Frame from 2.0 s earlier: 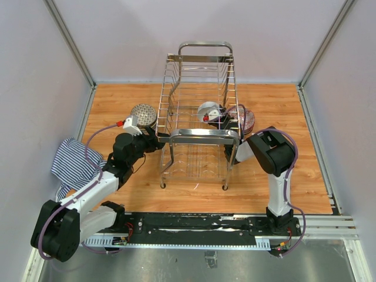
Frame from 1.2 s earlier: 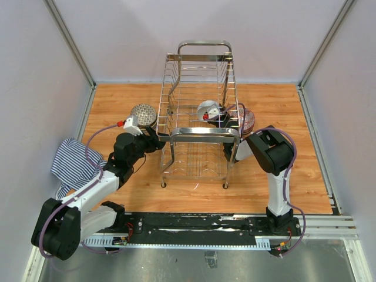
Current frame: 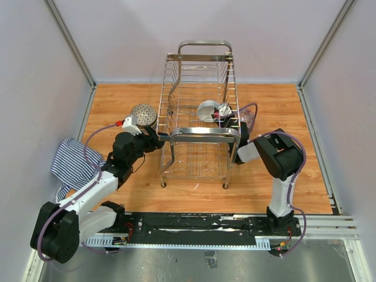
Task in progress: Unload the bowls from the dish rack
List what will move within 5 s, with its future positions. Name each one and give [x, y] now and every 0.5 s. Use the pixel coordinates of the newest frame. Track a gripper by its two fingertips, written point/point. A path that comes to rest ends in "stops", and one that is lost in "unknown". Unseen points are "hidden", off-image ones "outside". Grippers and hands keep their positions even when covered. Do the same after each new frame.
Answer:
metal wire dish rack: [199, 115] [199, 115] [199, 115] [199, 115] [199, 115] [199, 115] [197, 116] [190, 119] stops
robot's left gripper: [156, 137]/[167, 134] [155, 135]/[166, 132] [154, 135]/[165, 132] [150, 135]/[161, 133] [141, 142]/[153, 139] [139, 149]/[150, 146] [140, 150]/[152, 147] [131, 152]/[143, 148] [127, 153]/[138, 147] [131, 150]/[142, 147] [140, 151]/[150, 154]
robot's right gripper: [216, 106]/[222, 103] [224, 98]/[232, 96] [237, 101]/[246, 100] [245, 109]/[257, 109] [242, 131]/[255, 131] [238, 152]/[252, 150] [231, 165]/[245, 162] [219, 167]/[233, 163] [217, 161]/[232, 157] [224, 150]/[239, 148] [218, 141]/[234, 139]

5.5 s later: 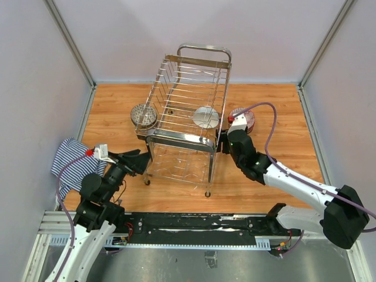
white bowl: [206, 117] [206, 117] [206, 117] [206, 117] [207, 115] [210, 110] [210, 105] stops
metal wire dish rack: [188, 119] [188, 119] [188, 119] [188, 119] [190, 117] [196, 111] [198, 105] stops
robot's left gripper: [140, 150]/[151, 152] [137, 151]/[148, 148] [132, 152]/[143, 145] [133, 150]/[144, 144] [135, 150]/[146, 144] [135, 150]/[146, 143] [138, 148]/[150, 142] [149, 143]/[160, 144] [155, 146]/[166, 151] [159, 148]/[170, 154] [159, 151]/[172, 153]
robot's right gripper: [217, 138]/[232, 136] [222, 110]/[237, 110] [221, 98]/[235, 98] [220, 92]/[232, 92] [219, 88]/[230, 88] [222, 81]/[233, 83] [222, 76]/[232, 78] stops

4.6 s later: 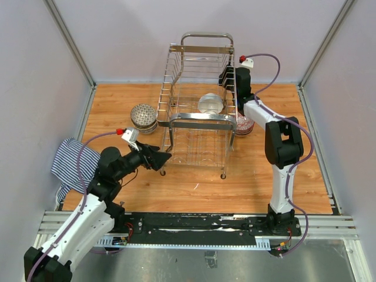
metal wire dish rack: [199, 105] [197, 103] [194, 100] [191, 97] stops
robot's left gripper: [160, 149]/[171, 154] [158, 151]/[171, 152] [145, 152]/[160, 147] [141, 147]/[156, 140] [137, 147]/[154, 139] [142, 145]/[157, 139] [143, 146]/[159, 140] [143, 145]/[158, 140] [143, 147]/[158, 143] stops
robot's right gripper: [222, 76]/[232, 79] [222, 76]/[233, 79] [224, 82]/[235, 85] [227, 80]/[239, 83] [229, 93]/[241, 96] [214, 95]/[224, 100] [205, 97]/[212, 105] [199, 94]/[204, 102] [199, 90]/[204, 96] [200, 95]/[205, 101] [202, 94]/[206, 99]

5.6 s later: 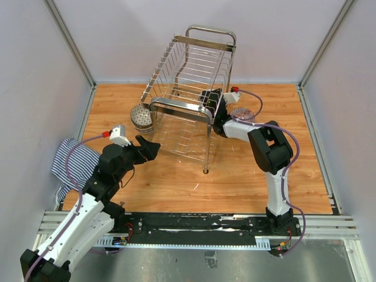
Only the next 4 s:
white bowl: [210, 100] [210, 99] [210, 99] [211, 98] [211, 97] [211, 96] [212, 93] [213, 89] [214, 85]
robot's right gripper: [205, 92]/[207, 95] [205, 91]/[205, 92] [205, 92]/[205, 93] [205, 91]/[206, 92] [204, 91]/[205, 91] [203, 91]/[204, 92] [204, 88]/[204, 88] [203, 88]/[204, 88] [205, 83]/[205, 84]

